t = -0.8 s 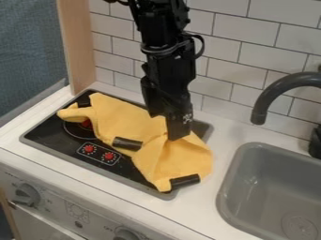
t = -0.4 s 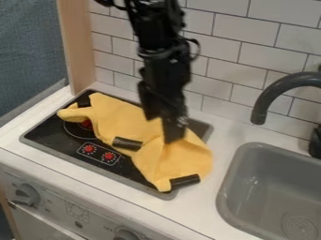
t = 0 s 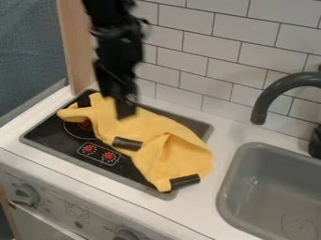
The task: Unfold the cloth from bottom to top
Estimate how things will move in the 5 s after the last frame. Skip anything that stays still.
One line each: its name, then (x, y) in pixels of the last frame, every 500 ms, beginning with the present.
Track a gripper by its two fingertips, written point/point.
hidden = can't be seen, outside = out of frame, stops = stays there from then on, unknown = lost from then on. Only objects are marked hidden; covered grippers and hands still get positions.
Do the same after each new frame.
yellow cloth with black tabs: (146, 139) (146, 139) (146, 139) (146, 139) (146, 139) (146, 139) (146, 139) (146, 139) (147, 137) (150, 129) (150, 130)
black robot gripper: (127, 118)/(108, 96) (103, 117)/(99, 93) (92, 126)/(98, 100) (103, 147)/(108, 122) (110, 151)/(115, 129) (117, 150)/(120, 132) (119, 147)/(120, 140) (120, 143)/(121, 138) (131, 119)/(132, 113) (141, 92)/(143, 87) (149, 99)/(150, 94)

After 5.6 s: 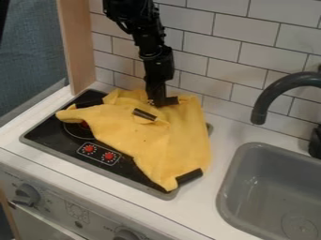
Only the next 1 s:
black robot gripper: (158, 107)/(160, 102) (159, 102)/(161, 91) (161, 97)/(162, 81)

